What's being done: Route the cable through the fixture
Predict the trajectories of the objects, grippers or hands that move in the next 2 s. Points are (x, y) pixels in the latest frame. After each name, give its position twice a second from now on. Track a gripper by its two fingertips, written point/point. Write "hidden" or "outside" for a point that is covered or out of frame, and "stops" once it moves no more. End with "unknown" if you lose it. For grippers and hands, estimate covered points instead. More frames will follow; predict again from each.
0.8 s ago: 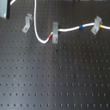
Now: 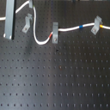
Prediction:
white cable with colored bands: (44, 43) (45, 41) (45, 40) (46, 39) (48, 37)
robot gripper: (31, 8)/(31, 5) (26, 7)/(26, 5) (23, 8)/(22, 6) (23, 13)/(23, 10) (24, 20)/(23, 17)

